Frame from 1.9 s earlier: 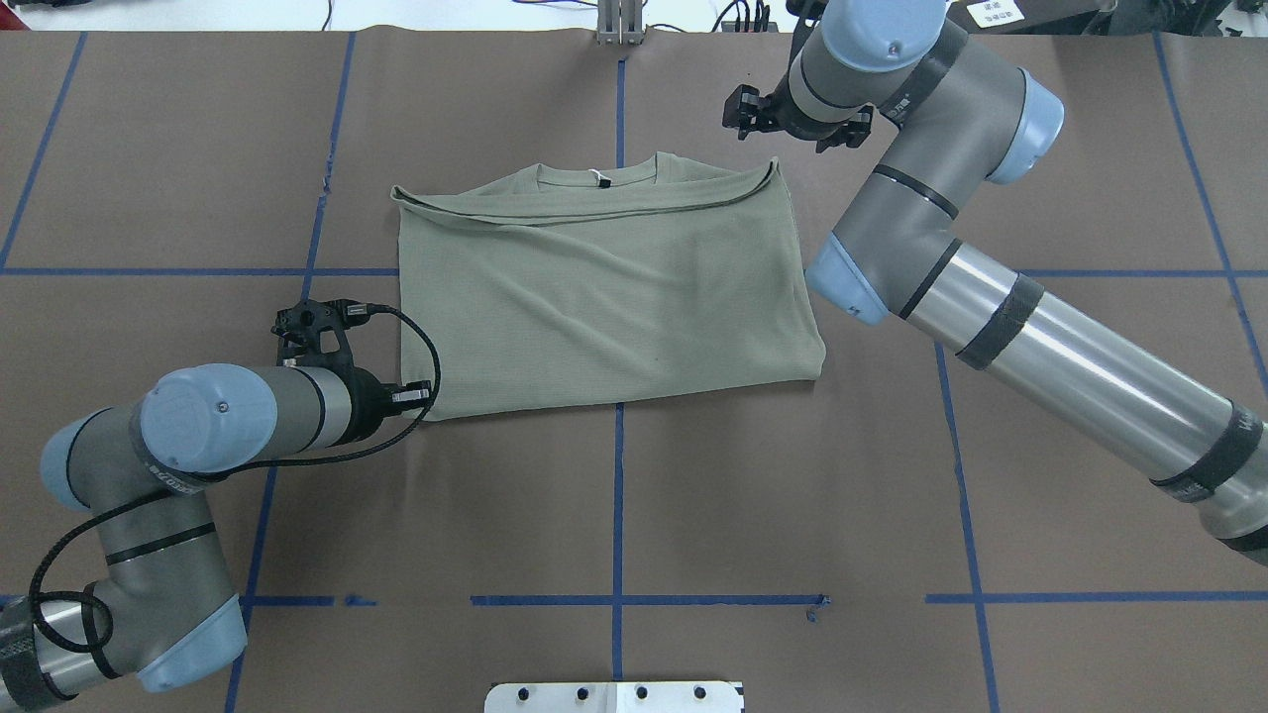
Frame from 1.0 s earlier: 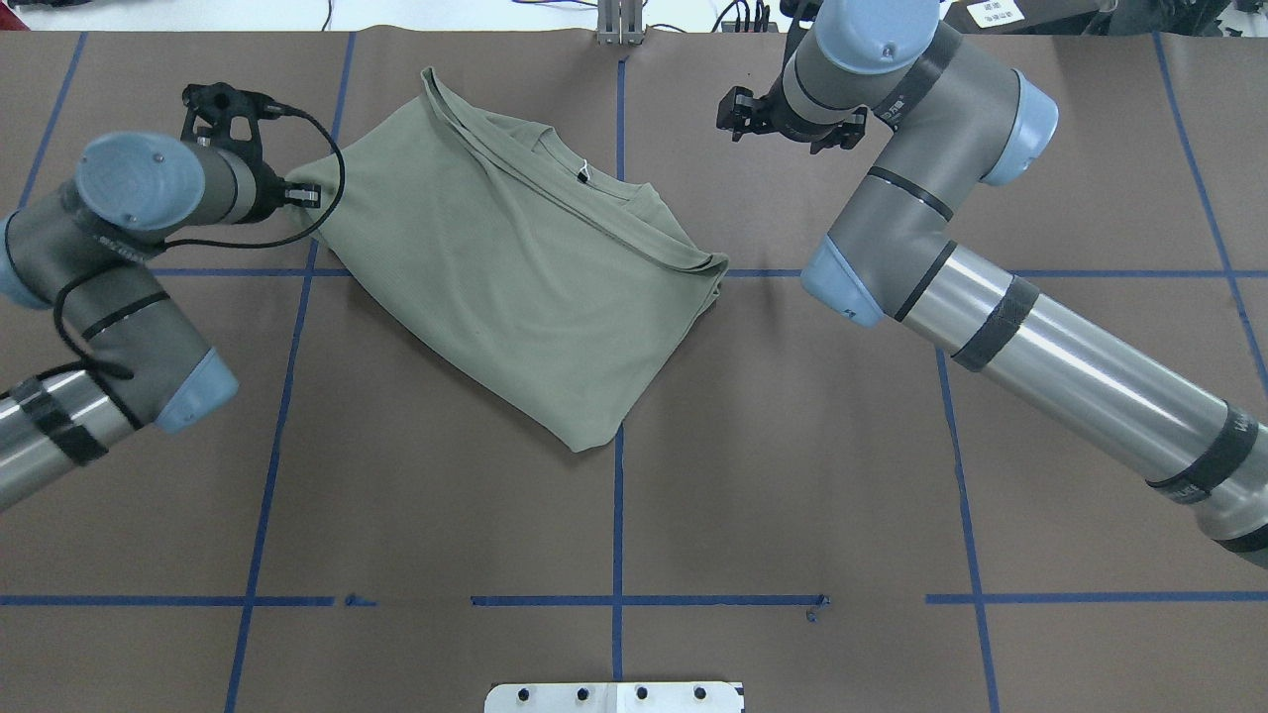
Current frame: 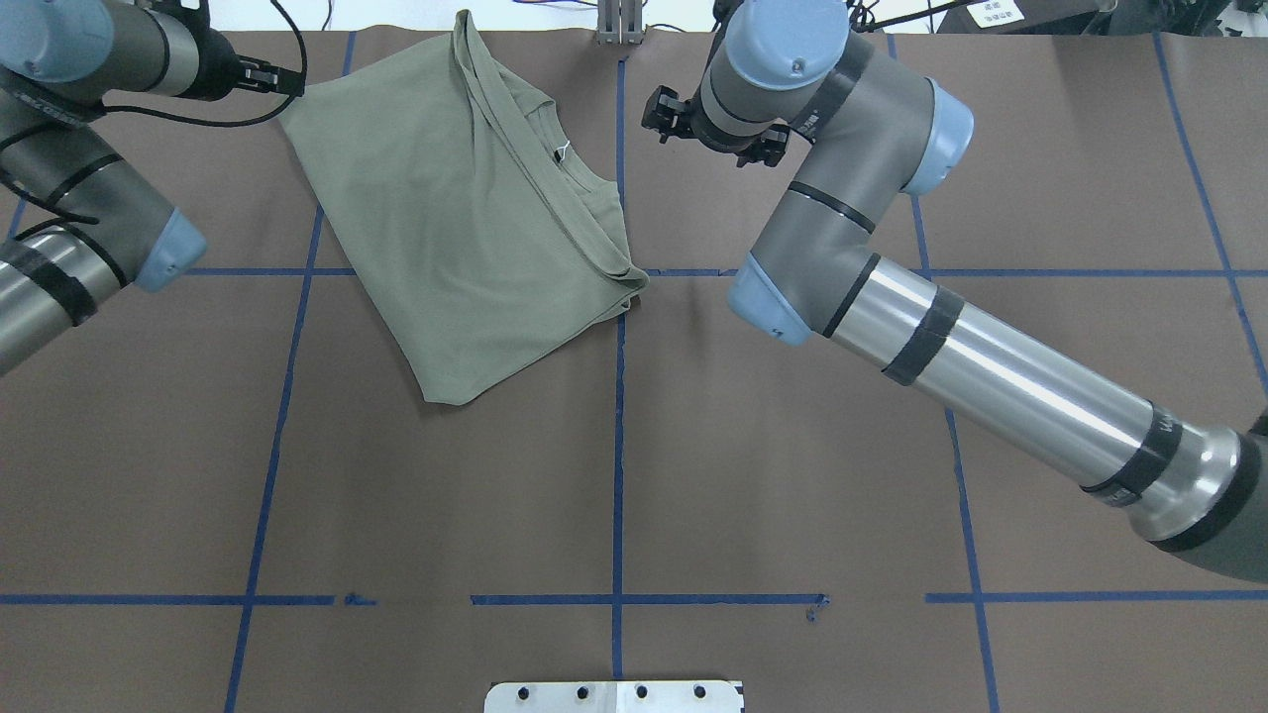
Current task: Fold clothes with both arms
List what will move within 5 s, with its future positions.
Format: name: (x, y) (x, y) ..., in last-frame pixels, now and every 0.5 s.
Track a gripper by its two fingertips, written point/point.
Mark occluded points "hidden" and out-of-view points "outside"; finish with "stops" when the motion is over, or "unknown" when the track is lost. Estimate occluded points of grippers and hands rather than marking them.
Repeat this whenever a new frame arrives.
olive green T-shirt: (462, 214) (462, 214) (462, 214) (462, 214) (462, 214) (462, 214) (462, 214) (462, 214) (490, 235) (552, 279) (625, 329)
robot's left gripper: (253, 76)/(300, 87) (216, 105)/(280, 116) (211, 111)/(275, 119) (209, 117)/(273, 124) stops
robot's right gripper: (662, 135)/(732, 158) (576, 139)/(640, 168) (579, 178)/(627, 191) (589, 193)/(631, 201) (588, 201)/(630, 208) (593, 205)/(629, 211) (598, 207)/(626, 212) (609, 208)/(610, 208) (649, 242)/(649, 242) (722, 338)/(722, 338) (788, 418)/(788, 418)

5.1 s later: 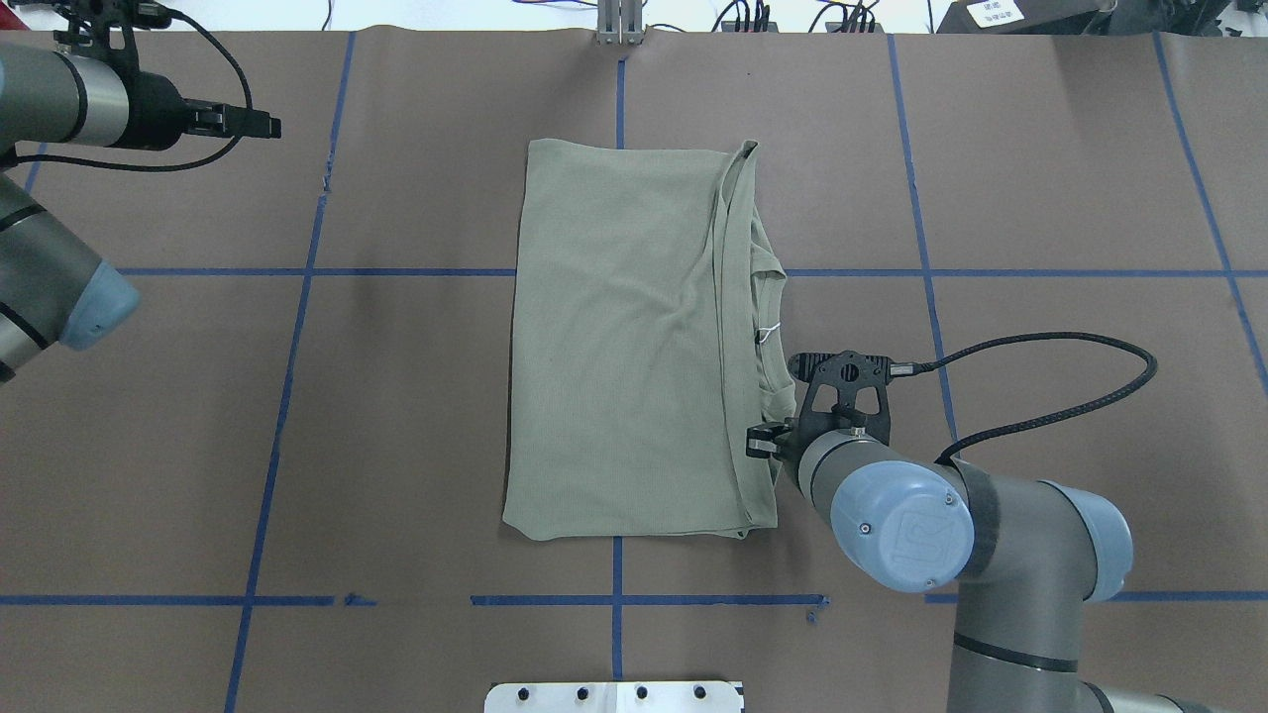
olive green T-shirt: (642, 341) (642, 341) (642, 341) (642, 341) (642, 341) (642, 341) (642, 341) (644, 342) (655, 356) (664, 368) (664, 368)
robot's left gripper: (217, 122)/(280, 129) (229, 130)/(291, 137) (231, 132)/(293, 139) (236, 136)/(298, 142) (240, 138)/(302, 144) (242, 139)/(304, 145) (243, 140)/(305, 146) (246, 143)/(308, 150) (249, 146)/(311, 152) (254, 143)/(316, 149) (348, 207)/(406, 197)
robot's right gripper: (788, 425)/(789, 425) (718, 450)/(765, 449) (691, 506)/(768, 485) (707, 513)/(782, 488) (724, 517)/(795, 492) (737, 521)/(775, 508) (755, 511)/(757, 510) (788, 505)/(790, 505) (807, 562)/(809, 563) (753, 548)/(799, 554) (719, 483)/(788, 508)

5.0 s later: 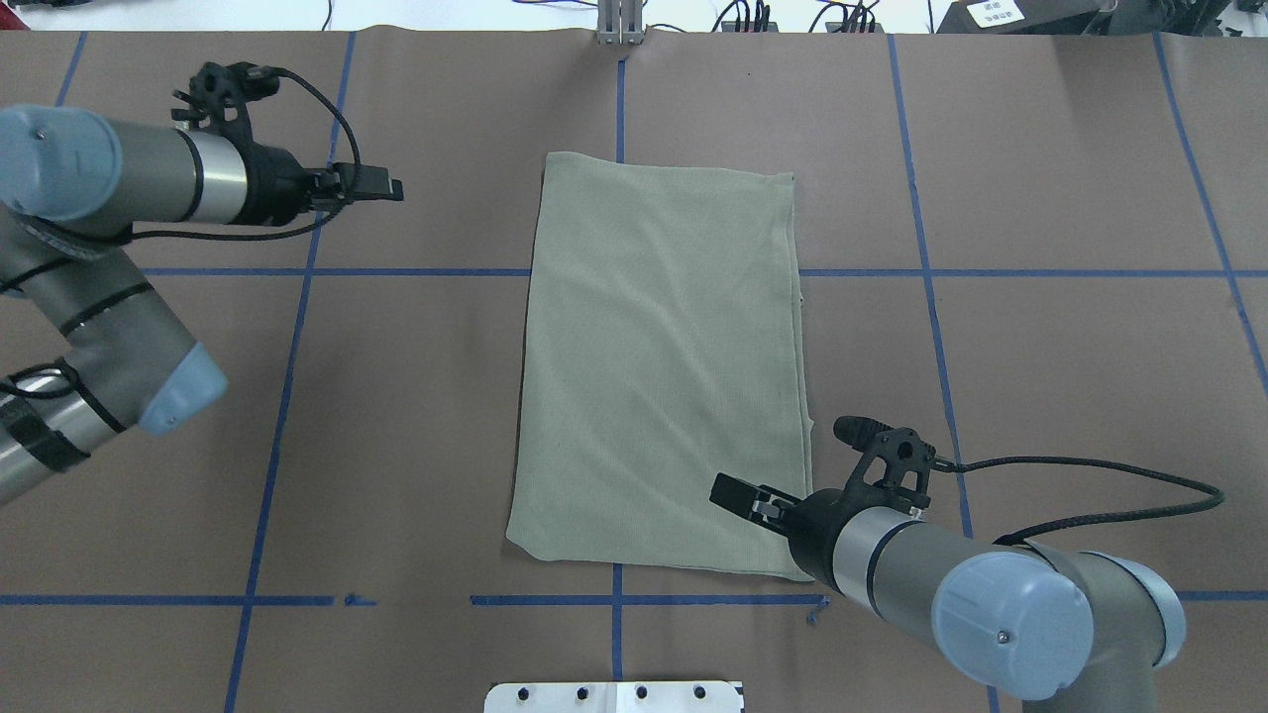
robot's left gripper: (342, 202)/(401, 194) (453, 379)/(517, 356) (497, 491)/(548, 463) (502, 518)/(548, 490) (506, 533)/(552, 506) (515, 545)/(561, 519) (518, 540)/(560, 517) (513, 530)/(558, 506) stops
robot's right gripper: (718, 485)/(788, 509) (743, 431)/(804, 469) (742, 392)/(805, 435) stops

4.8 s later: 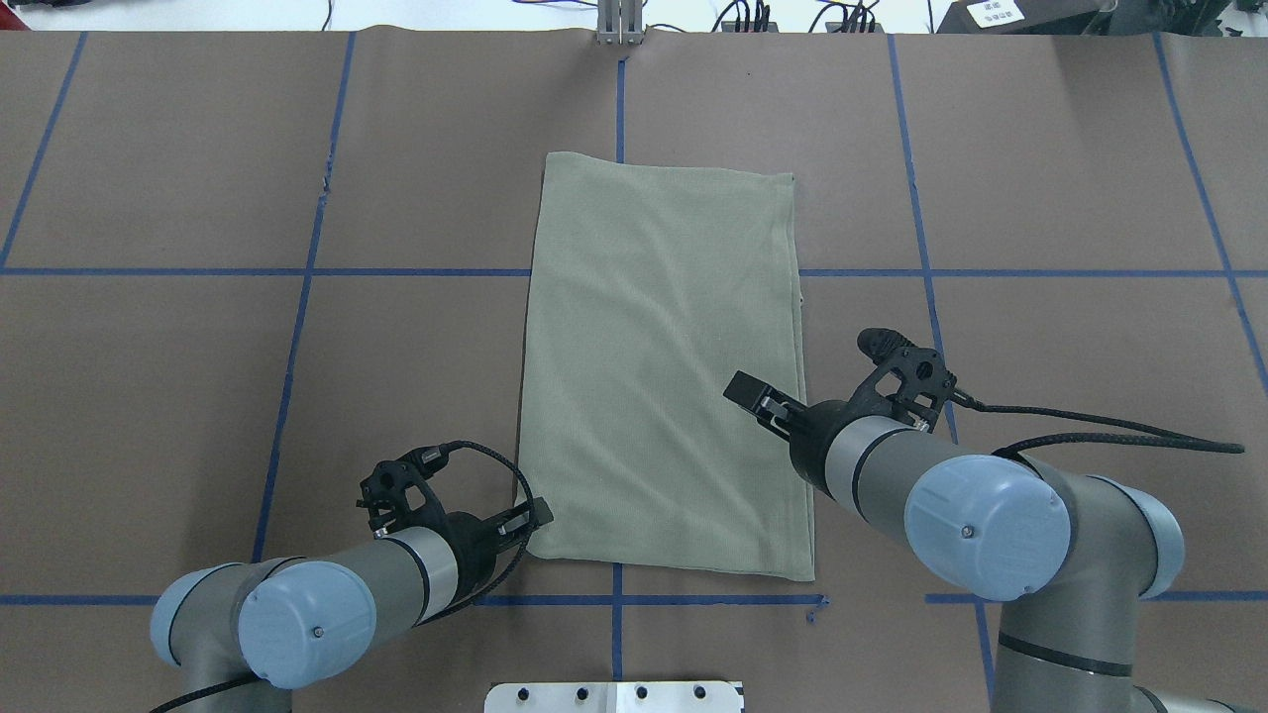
olive green T-shirt: (664, 368) (664, 368) (664, 368) (664, 368) (664, 368) (664, 368) (664, 368) (660, 385) (654, 412) (648, 439) (643, 447)
robot's left gripper: (512, 529)/(551, 509) (530, 521)/(540, 516) (536, 519)/(539, 517) (537, 516)/(540, 515) (537, 516)/(540, 515) (536, 516)/(539, 514) (536, 516)/(539, 514) (538, 515)/(540, 514) (541, 512)/(544, 511) (517, 527)/(521, 526) (496, 549)/(500, 547)
robot's right gripper: (737, 390)/(801, 432) (738, 391)/(801, 434) (734, 434)/(793, 483) (716, 491)/(774, 540) (717, 511)/(775, 558) (715, 515)/(770, 560) (721, 522)/(757, 551) (725, 527)/(744, 542) (724, 525)/(728, 529) (727, 552)/(733, 556) (725, 556)/(731, 560)

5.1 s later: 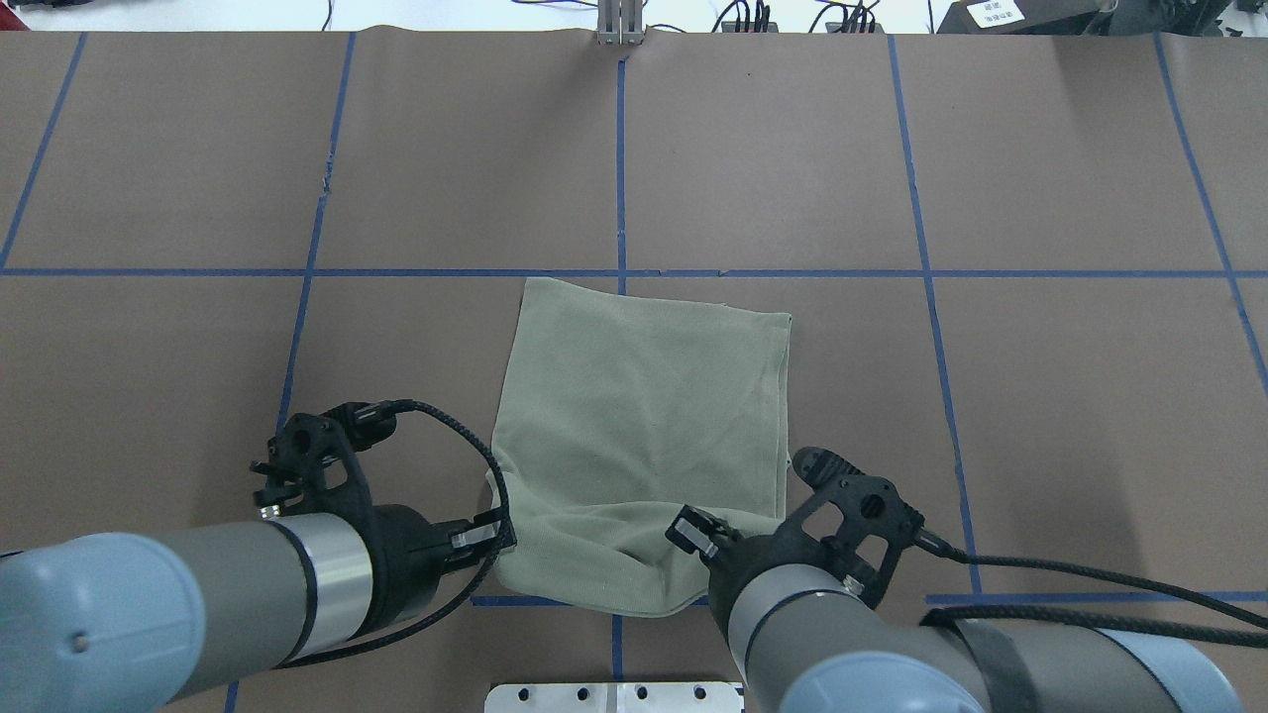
olive green T-shirt: (642, 446) (642, 417) (642, 409) (642, 403) (642, 397) stops
robot's left gripper: (505, 535)/(509, 533) (529, 436)/(532, 435) (535, 345)/(538, 344) (534, 323)/(538, 322) (535, 315)/(539, 314) (523, 313)/(540, 310) (461, 298)/(530, 293) stops
robot's right gripper: (717, 532)/(723, 537) (695, 426)/(700, 430) (713, 377)/(718, 380) (707, 349)/(711, 352) (715, 336)/(720, 339) (716, 330)/(730, 338) (661, 344)/(731, 371) (640, 402)/(715, 406) (647, 386)/(720, 385) (678, 305)/(748, 305) (729, 222)/(798, 223)

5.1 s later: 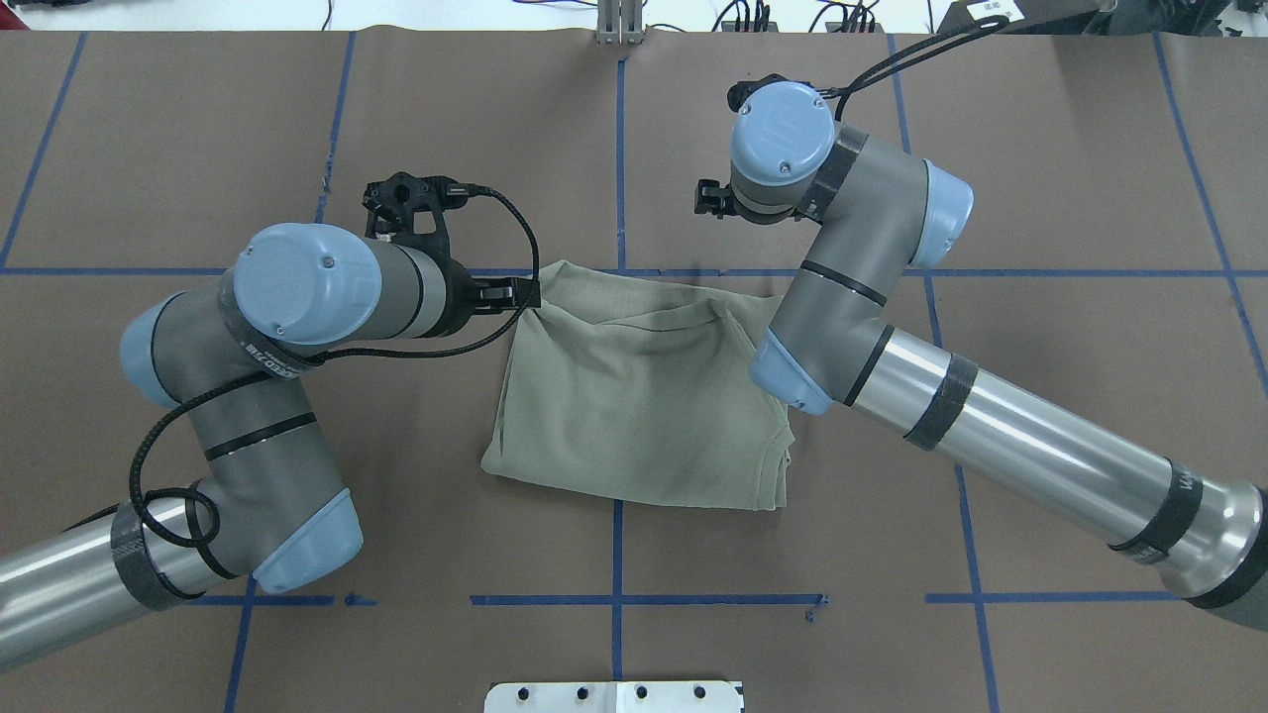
robot's left gripper: (454, 304)/(528, 300) (478, 339)/(548, 337) (486, 340)/(555, 338) (467, 280)/(535, 277) (431, 228)/(500, 228) (329, 175)/(406, 189) (107, 114)/(191, 147) outside outside outside outside
robot's right gripper: (724, 213)/(794, 215) (712, 208)/(785, 211) (714, 210)/(787, 212) (715, 210)/(788, 213) (721, 215)/(793, 218) (822, 189)/(893, 186) (1070, 156)/(1144, 135) outside outside outside outside

